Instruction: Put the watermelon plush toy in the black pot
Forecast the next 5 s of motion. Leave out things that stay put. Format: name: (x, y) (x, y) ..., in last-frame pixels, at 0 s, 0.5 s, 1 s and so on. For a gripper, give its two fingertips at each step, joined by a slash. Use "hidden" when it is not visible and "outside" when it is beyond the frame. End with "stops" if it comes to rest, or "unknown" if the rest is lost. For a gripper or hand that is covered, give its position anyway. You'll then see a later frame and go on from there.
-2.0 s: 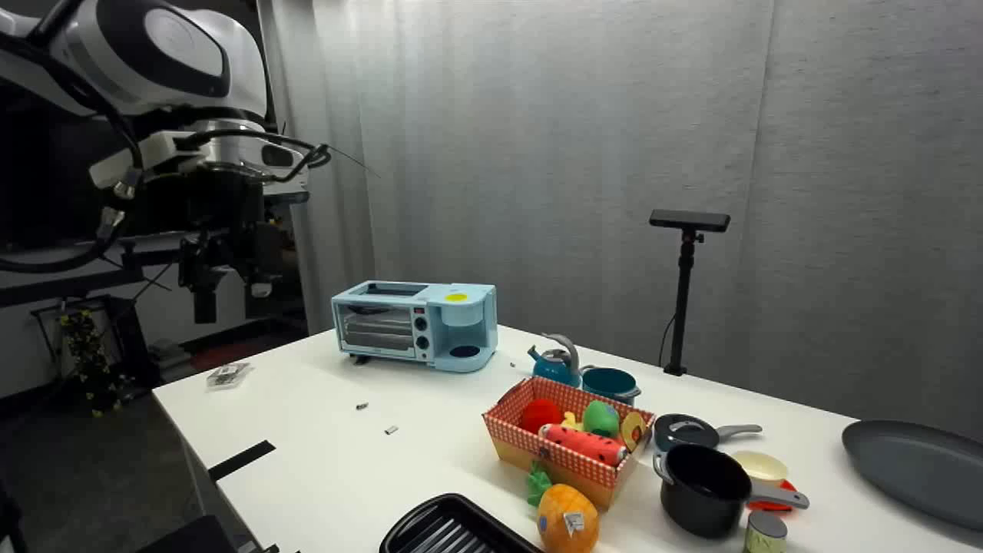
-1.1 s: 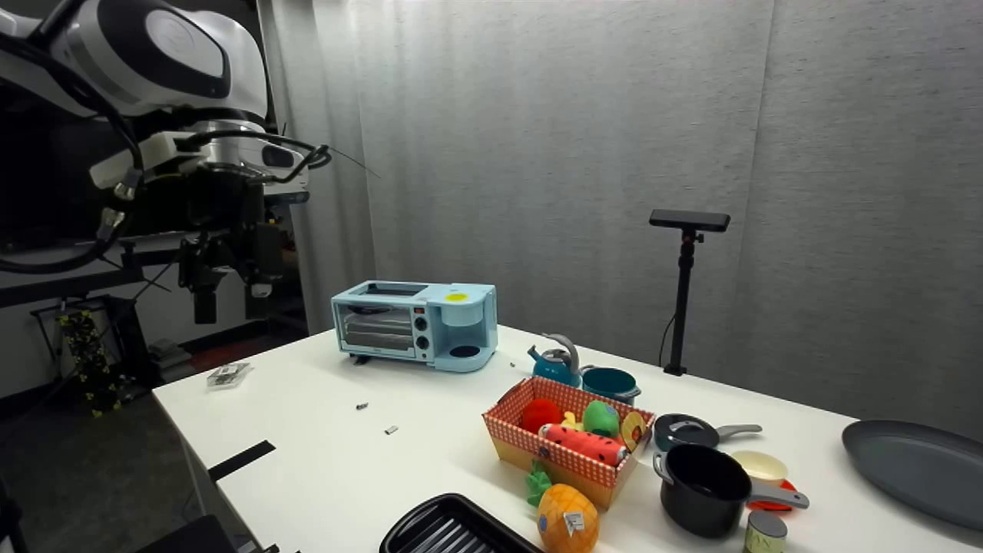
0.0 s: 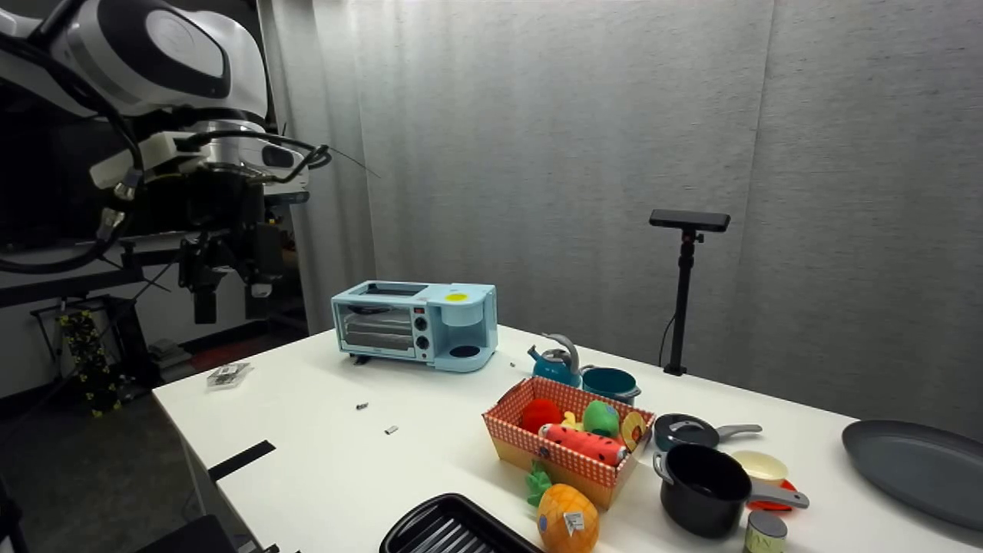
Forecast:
gripper: (255, 319)/(208, 323) (256, 322)/(210, 326) (281, 329)/(236, 328) (322, 340)/(282, 331) (356, 344)/(319, 330) (386, 351)/(355, 330) (429, 360)/(401, 335) (472, 370)/(445, 342) (509, 382)/(483, 351) (523, 379)/(499, 345) (515, 376)/(492, 343)

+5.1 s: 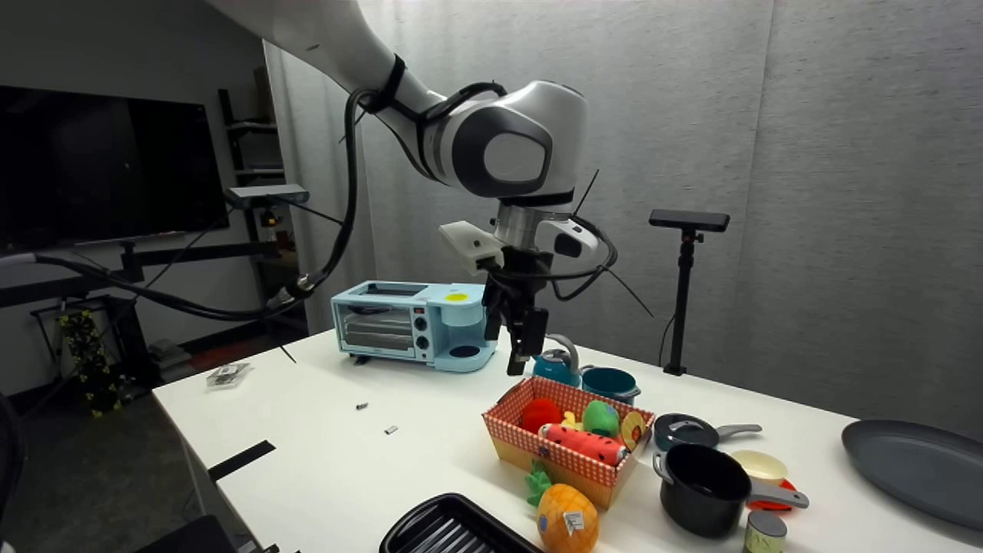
gripper: (512, 373)/(490, 341) (533, 373)/(514, 343) (563, 383)/(545, 352) (587, 394)/(568, 364) (593, 409)/(574, 379) (588, 413)/(570, 384) (589, 425)/(571, 395) (590, 446)/(573, 415) (587, 448)/(570, 417) (590, 456)/(572, 425) (588, 455)/(578, 436)

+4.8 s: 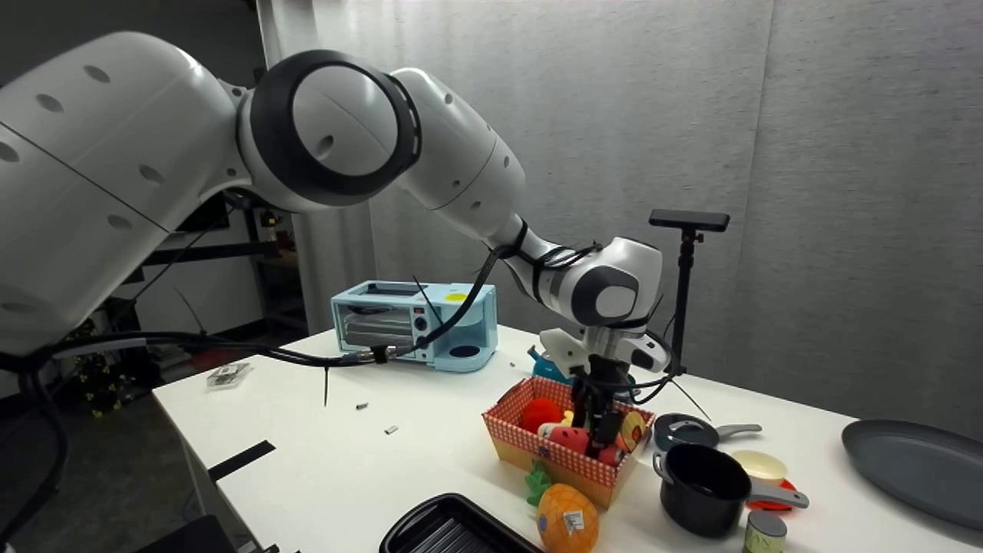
watermelon slice plush toy: (584, 444) (585, 440) (587, 422) (594, 414) (605, 409) (621, 409) (637, 409) (653, 412) (671, 421) (679, 421) (689, 454)
gripper: (589, 456)/(575, 432) (586, 449)/(582, 441) (587, 427)/(586, 423) (599, 413)/(596, 409) (607, 407)/(605, 403) (624, 406)/(622, 402) (639, 411)/(637, 406) (656, 415)/(655, 410) (673, 424)/(672, 419) (679, 421)/(679, 417) (694, 436)/(690, 411)

